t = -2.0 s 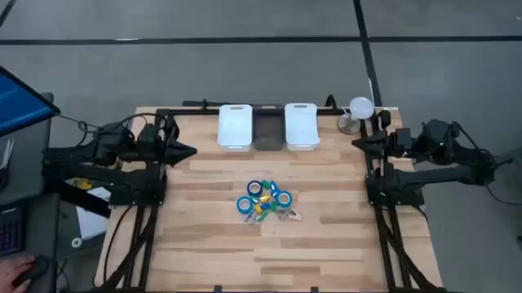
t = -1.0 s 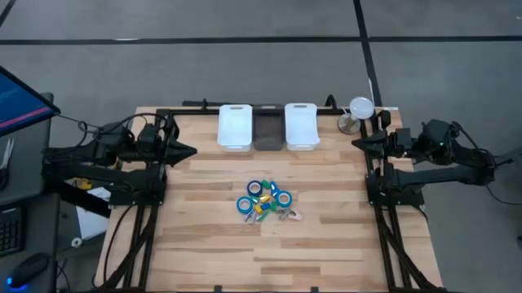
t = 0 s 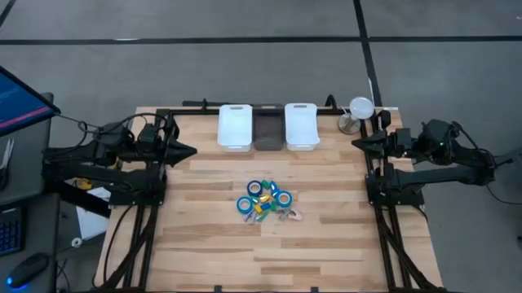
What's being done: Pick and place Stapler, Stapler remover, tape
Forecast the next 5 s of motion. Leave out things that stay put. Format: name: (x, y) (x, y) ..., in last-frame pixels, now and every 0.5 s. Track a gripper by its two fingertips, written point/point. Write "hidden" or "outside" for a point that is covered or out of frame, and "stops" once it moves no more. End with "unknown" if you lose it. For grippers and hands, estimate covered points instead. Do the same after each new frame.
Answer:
robot's left gripper: (198, 151)/(198, 152) (198, 149)/(198, 149) (216, 171)/(216, 171) (220, 174)/(220, 174) stops
robot's right gripper: (351, 143)/(351, 143) (354, 125)/(354, 125) (363, 116)/(363, 116) (344, 123)/(344, 123) (311, 148)/(311, 148) (297, 177)/(299, 172) (284, 193)/(287, 184) (284, 200)/(286, 191) (286, 195)/(288, 187) stops

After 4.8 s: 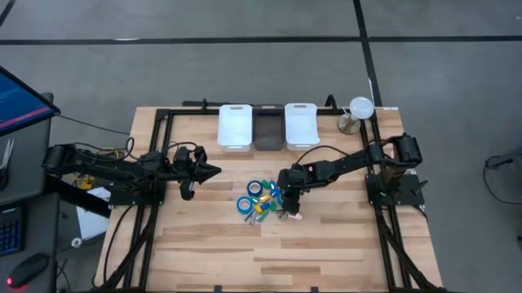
light blue tape roll: (285, 199) (290, 194) (290, 168) (301, 119) (302, 125) (303, 131) (304, 136) stops
robot's right gripper: (286, 195)/(287, 191) (288, 189)/(288, 187) (289, 160)/(290, 158) (303, 113)/(304, 112) (303, 124)/(305, 123) (303, 131)/(304, 130) (306, 134)/(307, 132) stops

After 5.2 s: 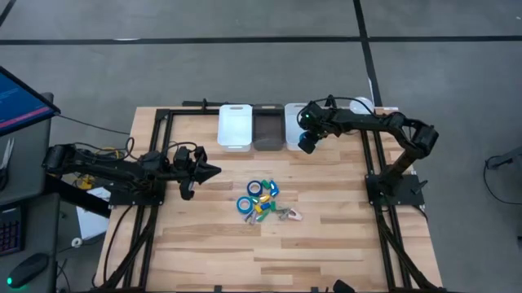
robot's left gripper: (221, 170)/(221, 170) (221, 170)/(221, 170) (221, 170)/(221, 170) (221, 170)/(221, 170) (221, 170)/(221, 170) (221, 170)/(221, 170) (222, 173)/(222, 173) (223, 185)/(223, 186) stops
robot's right gripper: (308, 136)/(309, 134) (308, 136)/(310, 134) (308, 137)/(311, 134) (307, 138)/(311, 132) (307, 128)/(311, 123) (293, 115)/(297, 110) (266, 150)/(267, 143) (263, 169)/(263, 163) (252, 178)/(252, 172) (250, 186)/(250, 180) (254, 182)/(253, 177)

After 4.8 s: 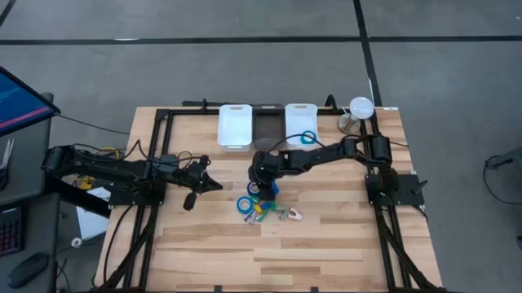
dark blue tape roll: (254, 188) (255, 188) (255, 188) (255, 188) (255, 187) (257, 182) (258, 175) (262, 165) (280, 152) (300, 122) (302, 114)
robot's right gripper: (253, 184)/(253, 178) (254, 185)/(253, 179) (254, 186)/(254, 181) (254, 185)/(254, 182) (253, 183)/(252, 181) (255, 180)/(255, 177) (255, 173)/(255, 170) (260, 159)/(260, 156) (277, 146)/(277, 143) (302, 114)/(303, 112) (302, 106)/(303, 104)

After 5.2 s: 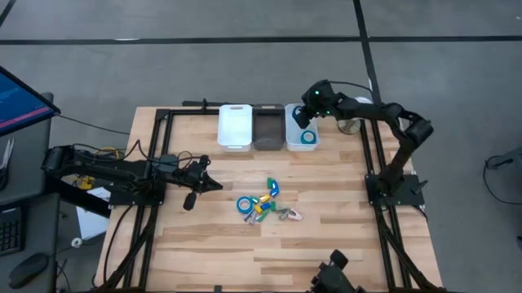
dark blue tape roll: (300, 113) (296, 120) (297, 123) (297, 127) stops
robot's left gripper: (223, 188)/(223, 188) (223, 188)/(223, 188) (223, 188)/(223, 188) (223, 188)/(223, 188) (223, 188)/(223, 188) (223, 188)/(223, 188) (223, 188)/(223, 188) (223, 187)/(223, 188) (224, 177)/(224, 177) (227, 173)/(227, 173) (235, 182)/(234, 189)
robot's right gripper: (299, 110)/(301, 109) (295, 117)/(297, 115) (297, 119)/(298, 117) (296, 124)/(298, 122) (295, 125)/(299, 121) (295, 125)/(302, 117) (295, 117)/(302, 109) (281, 147)/(285, 136) (288, 182)/(290, 169) (293, 188)/(295, 175) (292, 187)/(295, 174)

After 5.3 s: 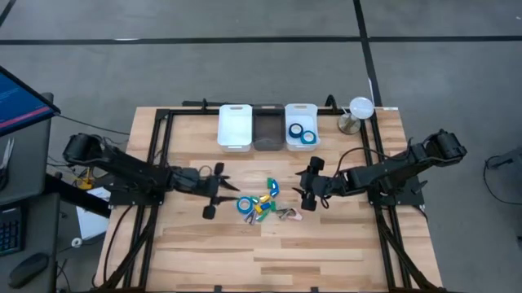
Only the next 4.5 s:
light blue tape roll: (245, 205) (245, 205) (245, 205) (245, 205) (245, 205) (245, 205) (245, 205) (247, 204) (253, 200) (259, 196)
robot's left gripper: (240, 193)/(239, 200) (240, 204)/(239, 210) (245, 207)/(242, 216) (240, 204)/(238, 213) (239, 201)/(235, 210) (242, 202)/(238, 211) (243, 207)/(238, 214) (239, 207)/(238, 209) (252, 192)/(252, 193) (260, 207)/(259, 209)
robot's right gripper: (292, 187)/(295, 175) (292, 187)/(295, 175) (292, 187)/(295, 175) (292, 188)/(295, 175) (292, 188)/(295, 175) (292, 188)/(295, 175) (292, 188)/(295, 175) (292, 188)/(295, 175) (283, 186)/(287, 173) (278, 182)/(281, 168)

